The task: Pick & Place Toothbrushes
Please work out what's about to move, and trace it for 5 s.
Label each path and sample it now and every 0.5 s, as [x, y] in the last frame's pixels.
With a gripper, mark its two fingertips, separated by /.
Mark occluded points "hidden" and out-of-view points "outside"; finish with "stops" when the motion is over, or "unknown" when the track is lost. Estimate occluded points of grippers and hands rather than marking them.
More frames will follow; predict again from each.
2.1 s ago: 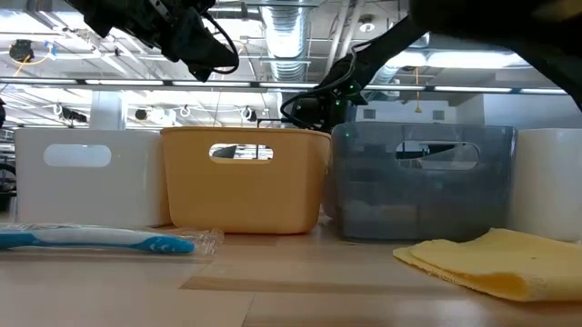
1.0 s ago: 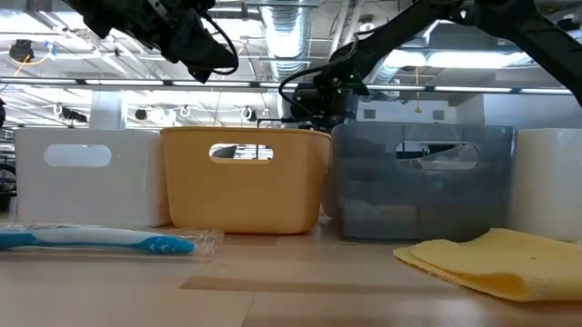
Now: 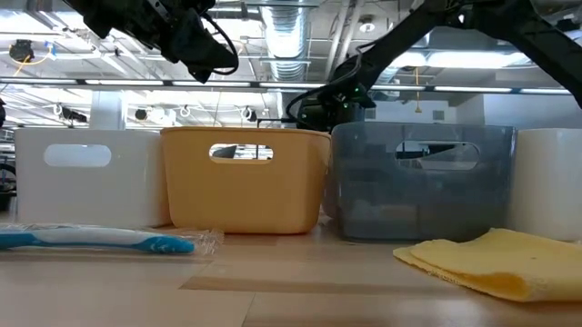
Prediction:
green wrapped toothbrush: hidden hidden hidden hidden hidden hidden [312, 89] [283, 63] [264, 96] [248, 86] [251, 125]
robot's left gripper: [235, 63]/[235, 63] [235, 63]/[235, 63] [235, 63]/[235, 63] [235, 63]/[235, 63] [235, 63]/[235, 63] [235, 63]/[235, 63] [230, 50]/[230, 50] outside stops
robot's right gripper: [345, 210]/[340, 210] [337, 201]/[333, 200] [338, 209]/[335, 207] [343, 214]/[340, 214] [345, 208]/[344, 208] [330, 153]/[330, 153] [316, 99]/[316, 99] [295, 93]/[294, 92] [276, 127]/[276, 127] [262, 113]/[261, 112] [252, 136]/[252, 136]

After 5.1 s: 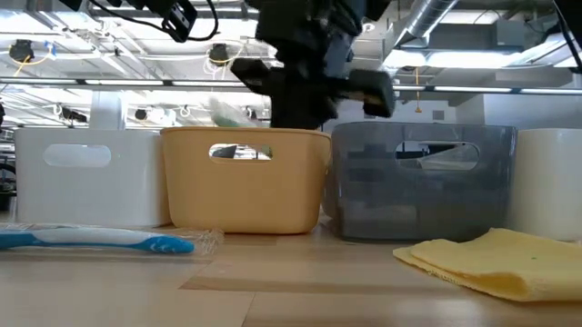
green wrapped toothbrush: [252, 136] [250, 165] hidden hidden hidden hidden hidden hidden hidden hidden hidden
robot's left gripper: outside outside outside outside outside outside [215, 14]/[215, 14] [232, 19]/[232, 19] [237, 39]/[237, 39] [238, 101]/[238, 101] [232, 129]/[232, 129]
robot's right gripper: [269, 155]/[269, 155] [258, 153]/[252, 150] [261, 149]/[248, 142] [283, 134]/[273, 125] [338, 85]/[330, 82] [368, 55]/[362, 59] [353, 70]/[352, 72] [334, 45]/[333, 48] [341, 55]/[337, 57] [340, 78]/[338, 81] [339, 77]/[337, 79]

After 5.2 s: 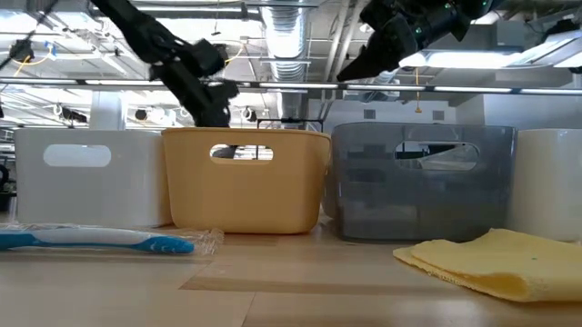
green wrapped toothbrush: hidden hidden hidden hidden hidden hidden hidden hidden [262, 64] [249, 5] hidden
robot's left gripper: [236, 148]/[236, 148] [235, 169]/[235, 170] [235, 189]/[235, 190] [230, 209]/[230, 210] [250, 166]/[250, 167] [238, 203]/[237, 205] [234, 211]/[233, 211] [248, 149]/[248, 149] [274, 53]/[274, 52] outside outside
robot's right gripper: [339, 76]/[337, 78] [341, 79]/[339, 82] [341, 79]/[338, 81] [341, 79]/[339, 82] [341, 79]/[339, 82] [343, 82]/[341, 84] [344, 82]/[341, 85] [344, 82]/[342, 85] [351, 55]/[346, 66] outside outside

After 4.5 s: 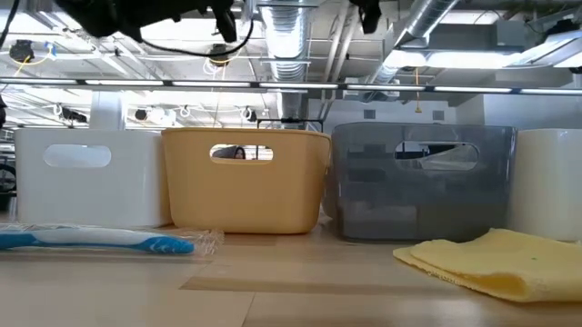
green wrapped toothbrush: [249, 5] hidden hidden [286, 1] [291, 4] [291, 4] [292, 5] [292, 6] [304, 7] [365, 24] [395, 54]
robot's right gripper: outside outside outside outside outside outside outside outside outside [352, 16]/[353, 18] [366, 68]/[367, 69]

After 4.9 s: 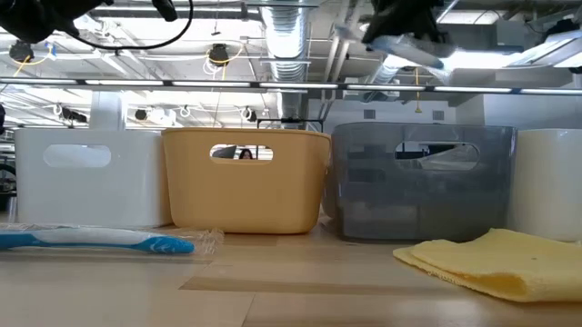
green wrapped toothbrush: [393, 47] [405, 82] [417, 116] [429, 151] [431, 156] [429, 159] [427, 161] [425, 163] [421, 167] stops
robot's right gripper: [366, 49]/[367, 50] [367, 109]/[368, 110] [367, 117]/[368, 118] [368, 149]/[369, 149] [375, 159]/[377, 160] [370, 158]/[372, 159] [371, 163]/[372, 164] stops

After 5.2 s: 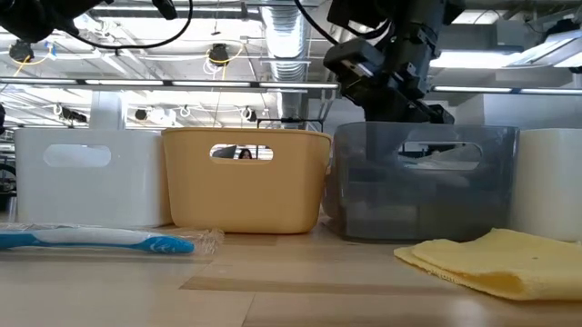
green wrapped toothbrush: [421, 169] [401, 180] [391, 185] [394, 194] [400, 208] stops
robot's right gripper: [371, 164]/[373, 165] [373, 189]/[376, 190] [365, 174]/[373, 177] [360, 172]/[379, 179] [352, 170]/[357, 172] [412, 126]/[412, 126] [494, 130]/[494, 130] [491, 153]/[491, 153] [478, 155]/[478, 155] [501, 151]/[501, 151] [513, 173]/[513, 173]

